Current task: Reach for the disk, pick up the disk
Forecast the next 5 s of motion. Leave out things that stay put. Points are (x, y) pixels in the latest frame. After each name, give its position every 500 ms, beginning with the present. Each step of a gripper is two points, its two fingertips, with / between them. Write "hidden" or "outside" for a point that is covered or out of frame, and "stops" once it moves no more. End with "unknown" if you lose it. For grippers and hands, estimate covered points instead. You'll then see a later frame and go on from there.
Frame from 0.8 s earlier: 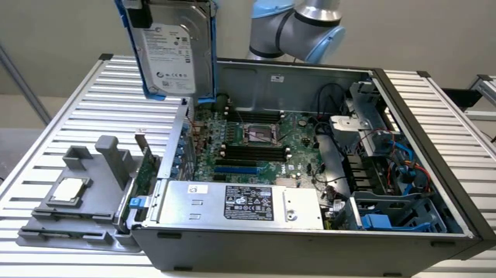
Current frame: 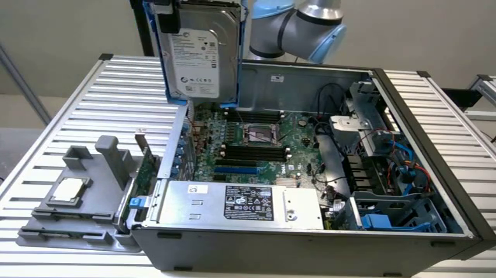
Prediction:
hard disk in blue caddy: (200, 53) (217, 56) (234, 59) (251, 62) (266, 66) (288, 70) (308, 74) (327, 78) (344, 84) (362, 90) (379, 96)
gripper: (176, 21)/(173, 30) (194, 24)/(191, 33) (212, 27)/(210, 36) (230, 30)/(229, 40) (249, 33)/(249, 43) (268, 37)/(268, 47) (287, 40)/(289, 51) (307, 44)/(310, 55) (327, 49)/(331, 60) (345, 55)/(350, 67) (360, 61)/(366, 74)

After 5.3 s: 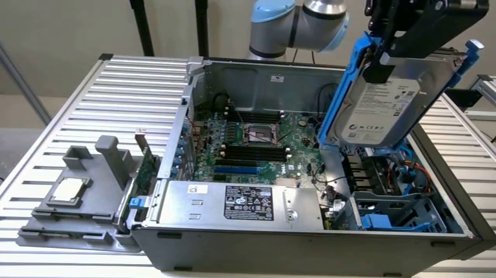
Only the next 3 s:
hard disk in blue caddy: (388, 100) (404, 110) (417, 118) (429, 125) (440, 132) (451, 139) (457, 143)
gripper: (369, 66)/(376, 79) (386, 73)/(394, 87) (405, 82)/(414, 96) (425, 90)/(436, 106) (445, 99)/(457, 116) (456, 104)/(470, 121) (456, 104)/(470, 121)

